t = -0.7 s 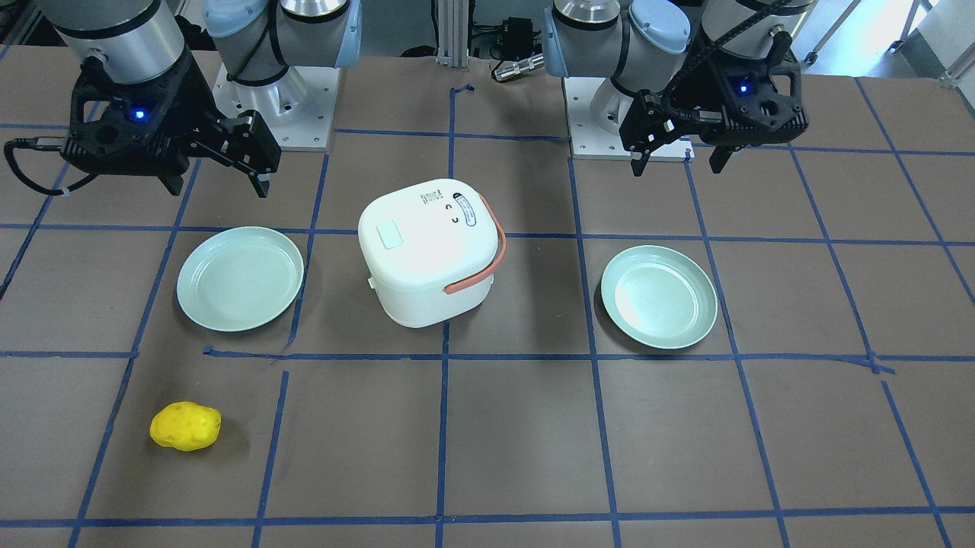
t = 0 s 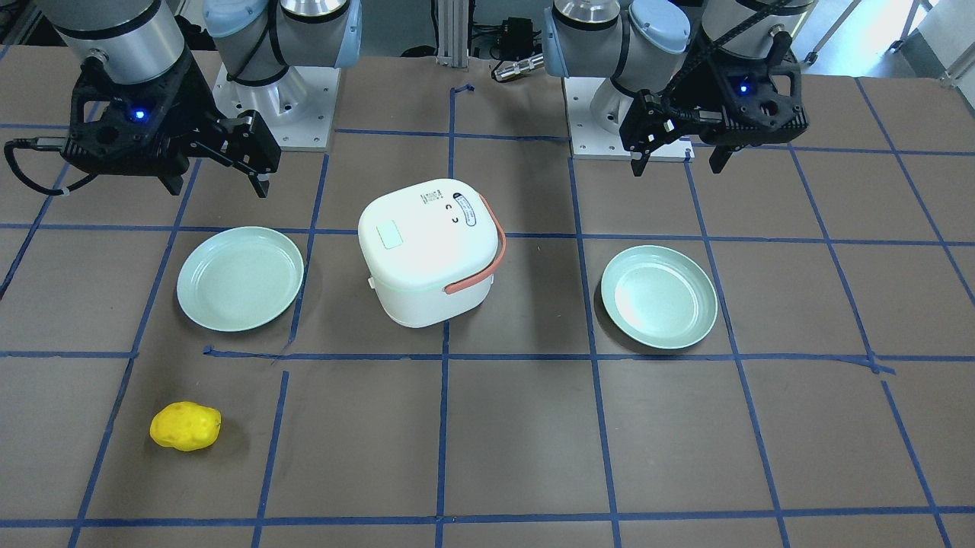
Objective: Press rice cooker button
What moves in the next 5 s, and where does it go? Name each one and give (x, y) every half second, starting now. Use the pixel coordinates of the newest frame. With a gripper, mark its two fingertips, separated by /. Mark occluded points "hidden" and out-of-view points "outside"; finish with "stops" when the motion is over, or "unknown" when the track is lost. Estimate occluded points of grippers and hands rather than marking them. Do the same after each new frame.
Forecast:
robot's right gripper: (261, 192)/(181, 189) (261, 192)/(181, 188) (262, 191)/(182, 188) (265, 190)/(190, 188) (289, 192)/(273, 192) (341, 199)/(341, 199) (369, 216)/(369, 216) (379, 236)/(379, 236) stops

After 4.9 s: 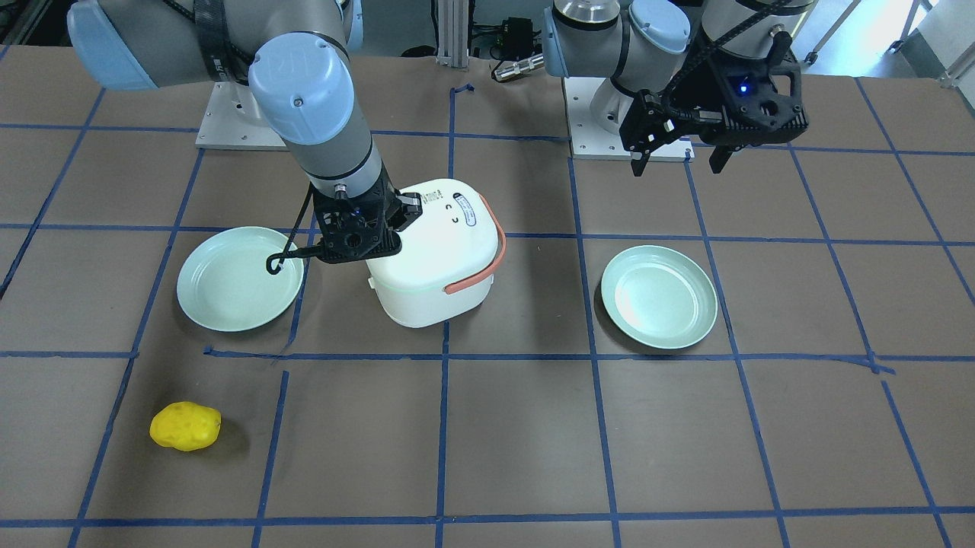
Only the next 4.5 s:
robot's right gripper: (383, 240)/(383, 240) (385, 241)/(385, 241) (385, 241)/(385, 241) (385, 240)/(385, 240) (387, 222)/(385, 222) (393, 197)/(343, 199) (336, 197)/(253, 195) (255, 214)/(170, 210) stops

